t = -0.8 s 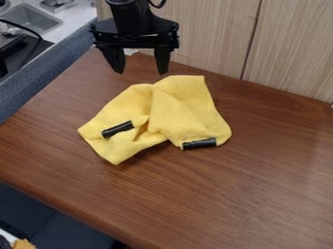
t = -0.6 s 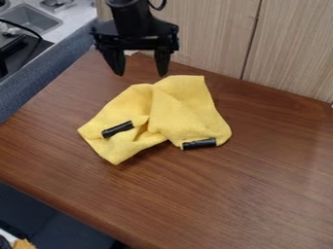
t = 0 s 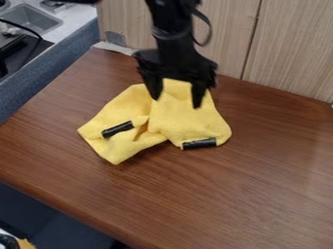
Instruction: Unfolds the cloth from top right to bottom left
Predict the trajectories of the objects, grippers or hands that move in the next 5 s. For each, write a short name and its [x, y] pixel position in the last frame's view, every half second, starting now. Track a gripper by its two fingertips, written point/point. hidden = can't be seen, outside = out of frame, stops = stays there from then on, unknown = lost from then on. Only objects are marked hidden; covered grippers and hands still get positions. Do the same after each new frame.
yellow cloth: [157, 117] [157, 117] [156, 120] [155, 121] [152, 119] [148, 117] [138, 111] [130, 108] [127, 110] stops
black robot gripper: [156, 100]/[196, 108] [171, 125]/[205, 139] [174, 139]/[204, 157] [175, 144]/[194, 157] [174, 128]/[186, 135] [172, 107]/[180, 111] [139, 75]/[147, 78] [106, 70]/[114, 71] [82, 82]/[90, 83] [69, 85]/[85, 86] [63, 84]/[87, 84]

